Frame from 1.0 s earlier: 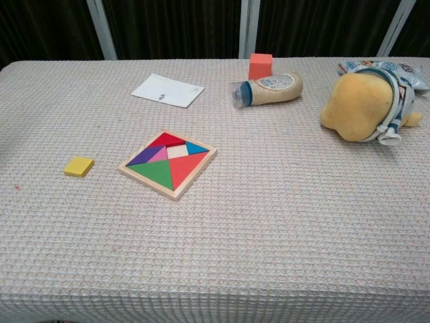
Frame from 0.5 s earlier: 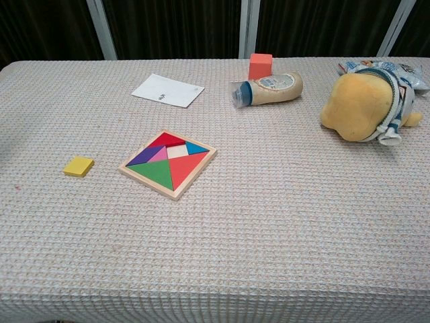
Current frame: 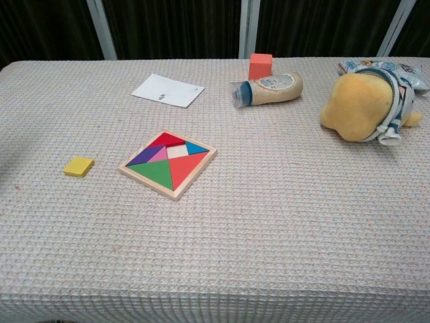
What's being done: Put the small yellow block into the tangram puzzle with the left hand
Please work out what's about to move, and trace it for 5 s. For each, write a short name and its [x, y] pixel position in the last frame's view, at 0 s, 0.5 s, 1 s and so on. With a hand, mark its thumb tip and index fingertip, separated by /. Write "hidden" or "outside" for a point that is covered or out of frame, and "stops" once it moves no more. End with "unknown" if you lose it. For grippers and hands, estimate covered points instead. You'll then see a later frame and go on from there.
yellow square block: [79, 167] [79, 167] [79, 167] [79, 167] [79, 167] [79, 166] [80, 166] [89, 154] [116, 135] [156, 142] [171, 140]
left robot hand: outside [6, 177]/[32, 102] [36, 185]/[71, 115] [56, 183]/[86, 135] [67, 176]/[87, 147] [73, 175]/[89, 154] [77, 176]/[90, 157] [85, 163]/[97, 145] [114, 144]/[124, 126] [155, 151]/[161, 133] [171, 149]/[175, 132]

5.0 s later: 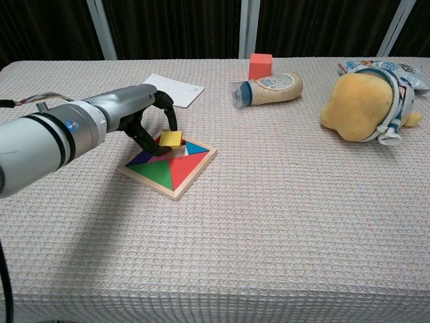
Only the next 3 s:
yellow square block: [171, 140] [168, 146] [169, 147] [171, 147] [174, 146] [175, 147] [177, 150]
left robot hand: [171, 149]/[175, 132] [170, 155]/[172, 137] [171, 156]/[173, 138] [174, 157]/[175, 138] [176, 153]/[181, 126] [168, 152]/[176, 130] [166, 157]/[174, 139]

